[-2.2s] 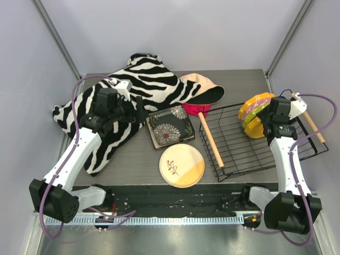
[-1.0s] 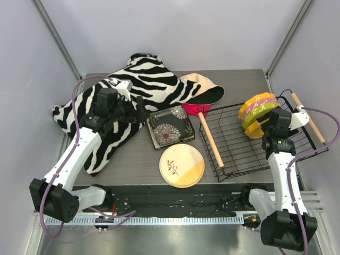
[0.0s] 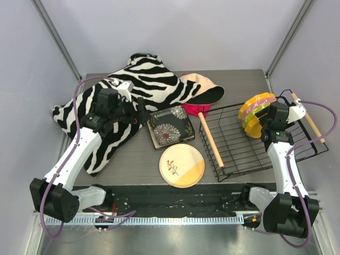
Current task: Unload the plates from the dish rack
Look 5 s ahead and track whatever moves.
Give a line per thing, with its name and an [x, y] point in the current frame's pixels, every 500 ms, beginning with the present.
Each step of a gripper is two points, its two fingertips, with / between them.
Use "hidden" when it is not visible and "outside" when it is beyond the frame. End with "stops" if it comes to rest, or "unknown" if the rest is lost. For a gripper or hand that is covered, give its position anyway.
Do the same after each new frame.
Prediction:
black wire dish rack with wooden handles: [261, 136] [261, 136] [261, 136] [261, 136] [261, 137] [263, 142] stops
robot's left gripper: [135, 114]/[151, 116] [138, 115]/[153, 117] [139, 115]/[154, 117] [141, 115]/[155, 117] [141, 115]/[156, 117] [140, 115]/[155, 117] [147, 112]/[162, 115] [156, 106]/[172, 111] [150, 111]/[166, 116] stops
robot's right gripper: [263, 113]/[273, 125] [265, 117]/[271, 125] [264, 114]/[269, 121] [267, 119]/[271, 125] [268, 120]/[272, 125] [269, 120]/[274, 125] [288, 94]/[288, 94] [268, 104]/[280, 118] [271, 115]/[282, 129] [270, 111]/[281, 125] [271, 114]/[282, 127]

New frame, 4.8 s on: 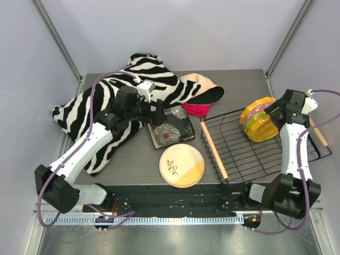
orange polka-dot plate: [267, 126] [265, 128] [265, 128] [265, 128] [265, 128] [265, 128] [265, 128] [264, 130] [264, 130] [267, 130] [274, 121]
robot's left gripper: [150, 112]/[166, 118] [177, 108]/[192, 117] [237, 119]/[247, 134] [251, 131]/[258, 144] [258, 126]/[266, 139] [263, 126]/[268, 134] [262, 128]/[266, 132] [264, 131]/[266, 133] [258, 136]/[263, 147] [234, 101]/[243, 115] [193, 84]/[206, 88]
robot's right gripper: [270, 113]/[281, 127] [274, 117]/[280, 125] [273, 118]/[278, 124] [274, 120]/[278, 126] [273, 120]/[278, 125] [273, 120]/[277, 125] [272, 121]/[277, 128] [267, 127]/[275, 135] [269, 129]/[273, 135] [270, 129]/[274, 135] [288, 119]/[293, 124]

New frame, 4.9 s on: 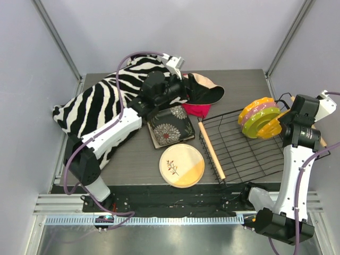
orange polka-dot plate: [275, 124] [266, 106] [225, 100] [205, 105] [203, 108] [202, 111] [186, 122] [172, 144] [170, 164] [174, 167] [174, 167]
robot's left gripper: [196, 83]/[209, 89] [173, 91]/[181, 88] [178, 102]/[183, 99] [182, 110]/[188, 109] [183, 110]/[185, 109] [181, 116]/[182, 116] [162, 123]/[163, 123] [151, 139]/[151, 139] [152, 153]/[152, 153] [159, 151]/[159, 151] [148, 163]/[154, 161]
robot's right gripper: [288, 119]/[293, 124] [277, 101]/[282, 105] [236, 95]/[239, 97] [217, 98]/[220, 99] [215, 98]/[217, 99] [214, 102]/[217, 103] [216, 102]/[225, 105] [227, 97]/[239, 100] [231, 95]/[243, 100] stops

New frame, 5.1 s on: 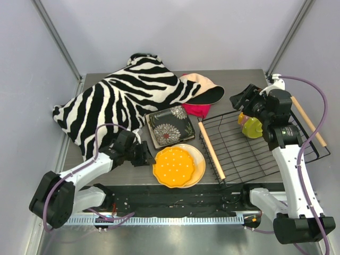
orange polka-dot plate: [174, 167] [178, 166] [182, 166] stops
robot's left gripper: [149, 163]/[155, 162] [157, 163]/[157, 163] [162, 161]/[163, 161] [159, 155]/[170, 153] [134, 117]/[152, 118] [131, 119]/[149, 122] [130, 121]/[148, 123] [130, 121]/[148, 124] [131, 121]/[149, 124] stops
robot's right gripper: [232, 97]/[244, 102] [232, 98]/[245, 103] [233, 101]/[245, 106] [240, 104]/[253, 110] [257, 106]/[271, 119] [260, 112]/[272, 124] [259, 112]/[271, 123] [257, 111]/[268, 123] [255, 113]/[265, 125] [266, 119]/[277, 131] [257, 114]/[268, 126]

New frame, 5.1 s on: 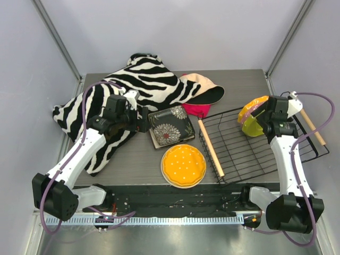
green polka-dot plate: [260, 121] [260, 121] [261, 121] [262, 122] [263, 123] [265, 125] [267, 128] [262, 128] [256, 121] [239, 111] [215, 106]
robot's left gripper: [133, 123]/[151, 126] [136, 124]/[153, 127] [136, 124]/[153, 127] [136, 124]/[153, 127] [136, 124]/[152, 127] [135, 124]/[152, 127] [135, 124]/[152, 127] [135, 123]/[152, 127] [135, 124]/[152, 127] [144, 121]/[159, 122] [163, 112]/[171, 110]
robot's right gripper: [257, 113]/[268, 125] [251, 113]/[263, 124] [255, 116]/[266, 127] [255, 119]/[266, 131] [255, 121]/[263, 130] [259, 123]/[265, 129] [267, 119]/[272, 125] [274, 116]/[279, 121] [271, 112]/[277, 115] [257, 100]/[262, 103] [229, 94]/[233, 96]

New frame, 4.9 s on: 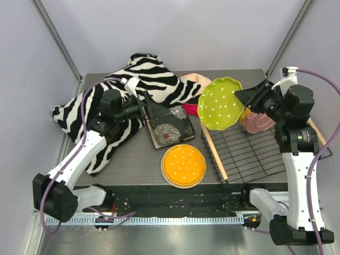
green polka-dot plate: [221, 104] [195, 113] [193, 112] [189, 116] [169, 117] [159, 135] [165, 152] [175, 159] [180, 162] [183, 163] [184, 163]
robot's left gripper: [159, 112]/[169, 110] [172, 115]/[178, 112] [176, 117]/[176, 117] [170, 119]/[171, 119] [151, 121]/[152, 121] [142, 140]/[143, 139] [148, 155]/[150, 154] [158, 156]/[160, 156] [163, 162]/[164, 161] [163, 156]/[170, 155] [155, 151]/[167, 151]
robot's right gripper: [236, 92]/[240, 94] [209, 98]/[212, 99] [205, 98]/[207, 99] [203, 102]/[206, 102] [206, 97]/[219, 100] [227, 94]/[241, 100] [235, 94]/[250, 102] [235, 96]/[250, 103] [235, 96]/[249, 104] [235, 96]/[249, 104] [238, 98]/[253, 107]

